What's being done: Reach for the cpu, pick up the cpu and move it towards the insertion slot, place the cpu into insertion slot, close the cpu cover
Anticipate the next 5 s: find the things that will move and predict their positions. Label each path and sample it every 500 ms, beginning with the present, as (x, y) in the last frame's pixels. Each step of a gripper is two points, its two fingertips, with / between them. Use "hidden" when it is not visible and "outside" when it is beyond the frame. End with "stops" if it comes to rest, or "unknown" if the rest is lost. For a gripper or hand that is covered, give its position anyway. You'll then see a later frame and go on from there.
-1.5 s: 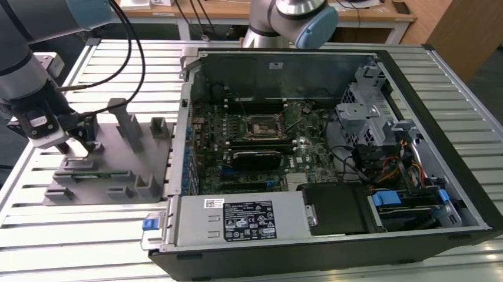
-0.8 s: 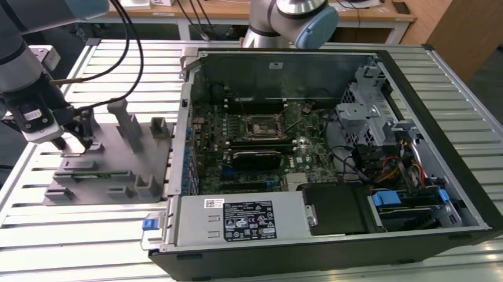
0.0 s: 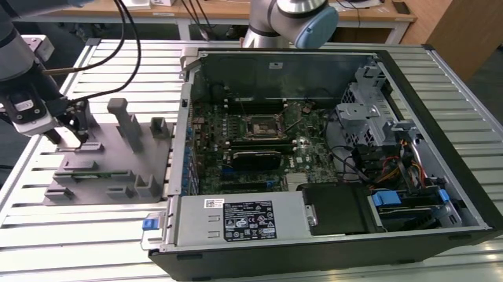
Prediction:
silver square cpu: (69, 139) (66, 136) (63, 133) (60, 129) (57, 127) (56, 126) (55, 124) (53, 122) (51, 120) (49, 118) (47, 116)
gripper: (82, 140)/(59, 141) (79, 136)/(56, 137) (77, 132)/(52, 133) (74, 128)/(49, 129) (72, 126)/(47, 127) (71, 125)/(46, 125) (70, 123)/(44, 124) (69, 121)/(43, 122) (67, 119)/(41, 120) (65, 117)/(39, 118) (64, 114)/(37, 115)

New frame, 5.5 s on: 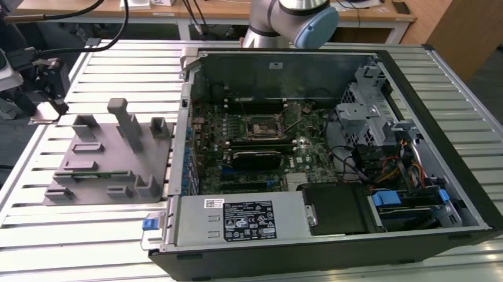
silver square cpu: (45, 114) (42, 111) (40, 107) (36, 103) (33, 99) (29, 95) (25, 91) (21, 85) (17, 80) (14, 76) (12, 72)
gripper: (62, 112)/(35, 112) (60, 109)/(33, 110) (58, 106)/(30, 107) (55, 103)/(27, 104) (52, 99)/(24, 99) (49, 94)/(20, 95) (45, 89)/(15, 90) (41, 84)/(11, 84) (37, 78)/(6, 79) (32, 72)/(1, 73) (30, 68)/outside

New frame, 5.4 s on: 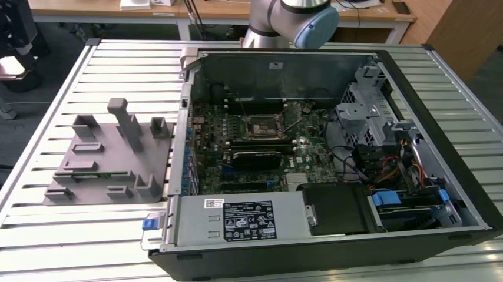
silver square cpu: (9, 68) (12, 68) (15, 68) (20, 68) (26, 68) (33, 69) (40, 69) (47, 70) (54, 71) (61, 71) (69, 72)
gripper: (30, 67)/outside (33, 67)/(0, 67) (36, 67)/(4, 67) (41, 67)/(9, 67) (48, 67)/(16, 67) (54, 67)/(22, 67) (60, 67)/(28, 68) (67, 68)/(36, 69) (73, 69)/(42, 70) (81, 70)/(50, 70) (89, 71)/(58, 71)

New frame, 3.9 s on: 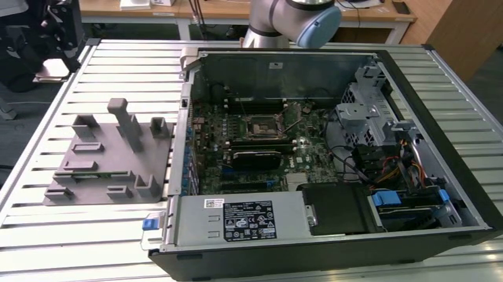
silver square cpu: (53, 70) (60, 71) (67, 72) (75, 72) (83, 73) (90, 75) (98, 76) (106, 77) (113, 79) (118, 81) (123, 82)
gripper: (72, 69)/(41, 69) (79, 70)/(48, 70) (87, 71)/(56, 71) (95, 71)/(64, 71) (102, 72)/(72, 72) (114, 74)/(84, 74) (119, 76)/(89, 76) (124, 77)/(95, 77) (130, 79)/(101, 79) (135, 80)/(106, 80) (140, 82)/(111, 82)

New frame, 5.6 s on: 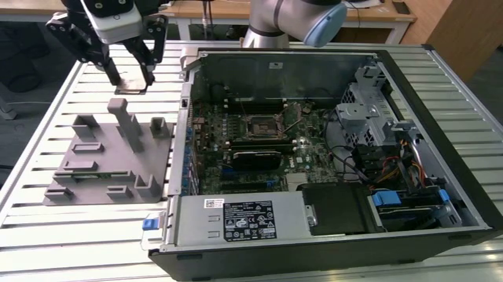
silver square cpu: (131, 83) (140, 84) (149, 84) (157, 84) (166, 84) (175, 84) (184, 84) (191, 84) (201, 84) (210, 84) (218, 83)
gripper: (149, 82)/(120, 82) (158, 83)/(129, 83) (166, 83)/(137, 83) (174, 83)/(145, 83) (182, 83)/(154, 83) (191, 83)/(163, 83) (199, 83)/(171, 83) (208, 83)/(180, 83) (216, 84)/(189, 83) (225, 84)/(197, 83) (232, 83)/(205, 83)

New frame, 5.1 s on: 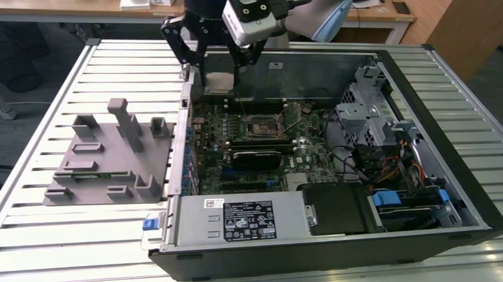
silver square cpu: (219, 83) (226, 82) (232, 81) (239, 80) (246, 79) (254, 78) (261, 77) (269, 76) (272, 76) stops
gripper: (233, 83)/(206, 83) (241, 82)/(214, 81) (247, 81)/(220, 80) (252, 79)/(225, 79) (257, 78)/(231, 78) (265, 77)/(239, 77) (272, 76)/(246, 76) (281, 76)/(255, 76) (287, 76)/(261, 76) stops

